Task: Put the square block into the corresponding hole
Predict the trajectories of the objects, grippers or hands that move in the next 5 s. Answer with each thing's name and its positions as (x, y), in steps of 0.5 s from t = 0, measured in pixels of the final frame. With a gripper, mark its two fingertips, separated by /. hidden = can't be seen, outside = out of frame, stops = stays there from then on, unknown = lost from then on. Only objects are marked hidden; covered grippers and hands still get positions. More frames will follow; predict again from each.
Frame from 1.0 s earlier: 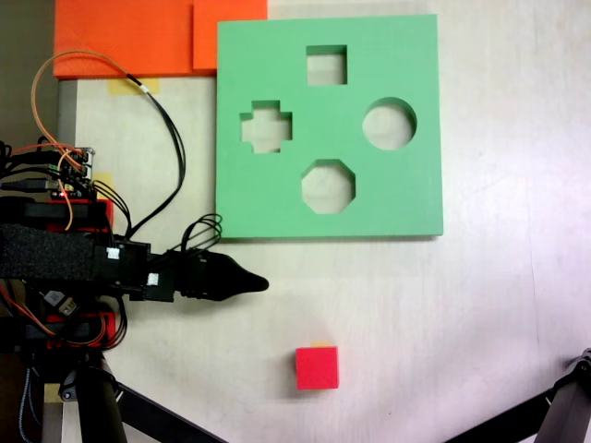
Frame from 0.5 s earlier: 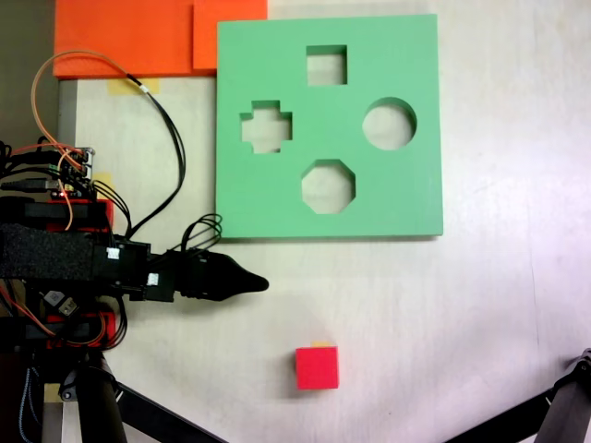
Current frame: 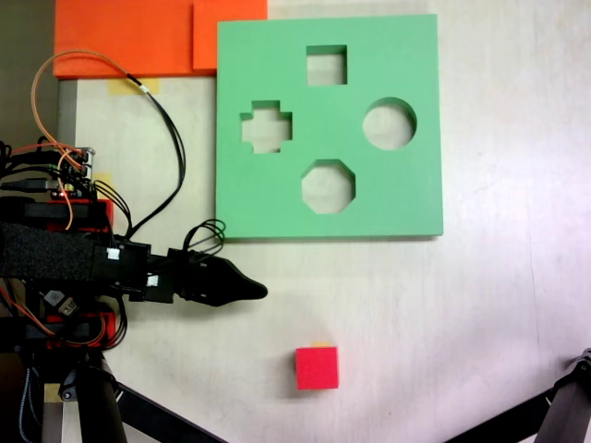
red square block: (317, 368) (317, 368) (317, 368) (317, 368) (317, 363) (317, 354) (317, 351) (325, 303) (327, 150) (322, 78) (317, 74)
black robot gripper: (264, 290)/(267, 293) (250, 294)/(245, 349) (288, 316)/(280, 395) (310, 325)/(304, 415) (315, 329)/(315, 398) (316, 329)/(317, 377) (317, 329)/(317, 372) (321, 280)/(316, 326) (323, 127)/(316, 175) (316, 54)/(312, 101) (313, 50)/(310, 95)

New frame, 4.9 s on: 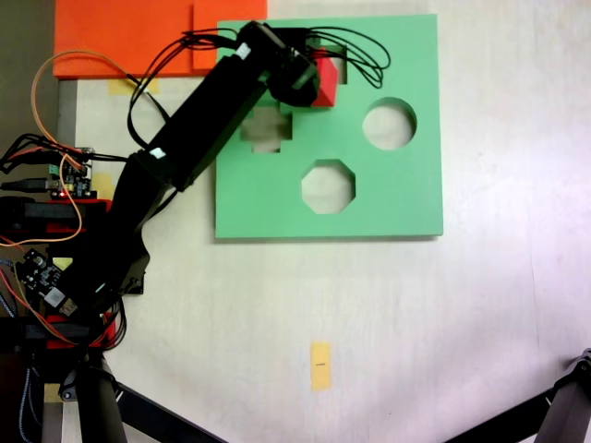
red square block: (316, 77) (320, 64) (324, 60) stops
black robot gripper: (312, 53)/(309, 98) (316, 41)/(312, 86) (319, 38)/(316, 82) (321, 37)/(318, 80) (326, 38)/(326, 82) (329, 39)/(330, 112) (330, 30)/(341, 115) (346, 174)/(370, 200) (311, 284)/(332, 298) (268, 284)/(270, 286) (267, 283)/(269, 285)

